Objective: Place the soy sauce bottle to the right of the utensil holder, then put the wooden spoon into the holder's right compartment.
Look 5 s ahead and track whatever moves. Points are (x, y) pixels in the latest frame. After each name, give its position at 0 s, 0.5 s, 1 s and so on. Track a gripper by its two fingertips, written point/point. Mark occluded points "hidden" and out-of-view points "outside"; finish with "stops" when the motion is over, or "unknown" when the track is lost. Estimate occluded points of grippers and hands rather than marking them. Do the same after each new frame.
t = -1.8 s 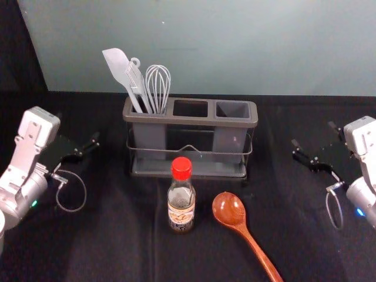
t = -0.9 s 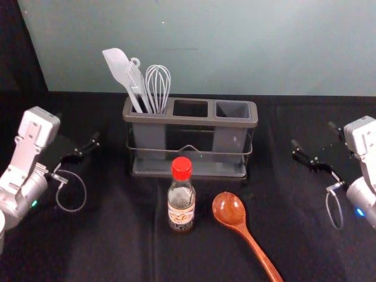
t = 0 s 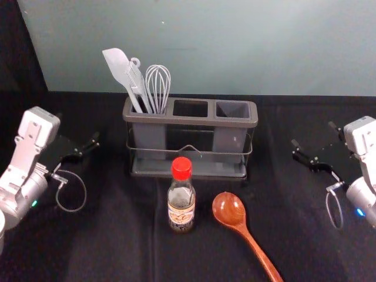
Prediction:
robot's right gripper: (294, 144)/(328, 126) (306, 138)/(342, 120) (299, 159)/(331, 138) (248, 190)/(272, 163) (202, 197)/(223, 165) (183, 200)/(204, 165) (169, 190)/(190, 157) (164, 192)/(185, 158) (164, 191)/(186, 158) (166, 187)/(183, 161) (171, 180)/(179, 167)

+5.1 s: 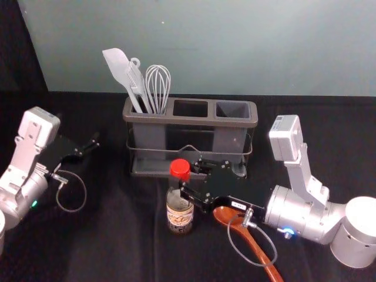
soy sauce bottle with red cap: (180, 199) (182, 195) (199, 186) (237, 181) (283, 169) (307, 160) (310, 155) (308, 152) (304, 147) (302, 142) (299, 139)
robot's right gripper: (171, 180)/(179, 167) (174, 177)/(182, 164) (192, 167)/(201, 153) (232, 163)/(241, 150) (287, 148)/(299, 137) (311, 139)/(324, 129) (313, 134)/(325, 124) (310, 131)/(323, 122) (304, 128)/(316, 118) (303, 119)/(314, 111) (300, 118)/(311, 111)

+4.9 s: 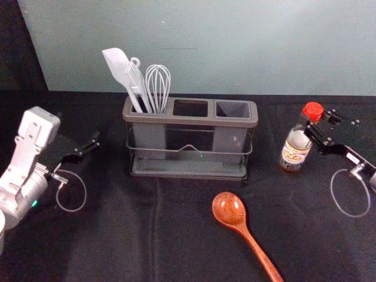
soy sauce bottle with red cap: (300, 139) (294, 138) (287, 136) (280, 135) (277, 136) stops
robot's right gripper: (301, 118)/(313, 111) (296, 117)/(307, 110) (286, 114)/(296, 108) (282, 112)/(292, 106) (278, 114)/(288, 108) (276, 115)/(286, 109) (273, 118)/(289, 108) (269, 121)/(295, 105) (276, 111)/(305, 94) (279, 125)/(308, 104) (248, 173)/(278, 152)

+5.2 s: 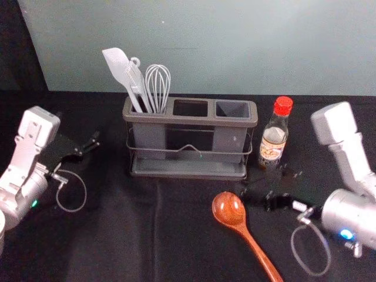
robot's right gripper: (237, 191)/(267, 171) (222, 210)/(251, 194) (214, 215)/(243, 197) (209, 217)/(237, 197) (208, 217)/(236, 195) (206, 215)/(233, 193) (205, 212)/(233, 190) (207, 211)/(230, 192) (212, 207)/(225, 196) (220, 196)/(222, 195) (221, 192)/(222, 191)

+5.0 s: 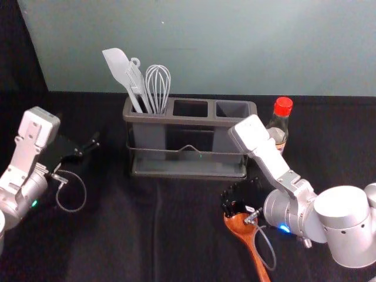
robot's right gripper: (221, 192)/(222, 191) (215, 195)/(224, 188) (212, 202)/(235, 185) (223, 224)/(257, 206) (222, 227)/(256, 212) (220, 221)/(253, 207) (220, 221)/(254, 206) (213, 218)/(247, 202) (209, 223)/(242, 206) (208, 224)/(241, 207) (211, 223)/(238, 208)

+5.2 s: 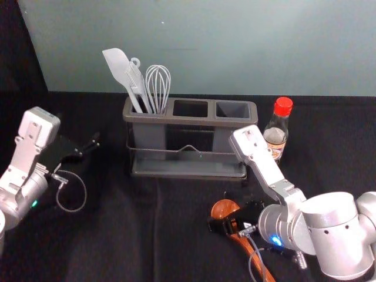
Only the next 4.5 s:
wooden spoon: (242, 238) (237, 231) (231, 201) (234, 153) (232, 110) (224, 76) (216, 42) (211, 49) (218, 69) (228, 89)
robot's right gripper: (211, 223)/(238, 208) (205, 215)/(233, 198) (195, 186)/(222, 164) (202, 134)/(230, 110) (207, 76)/(238, 54) (201, 32)/(233, 12) (185, 21)/(215, 2) (179, 29)/(208, 10) (190, 50)/(218, 32) (207, 66)/(236, 49)

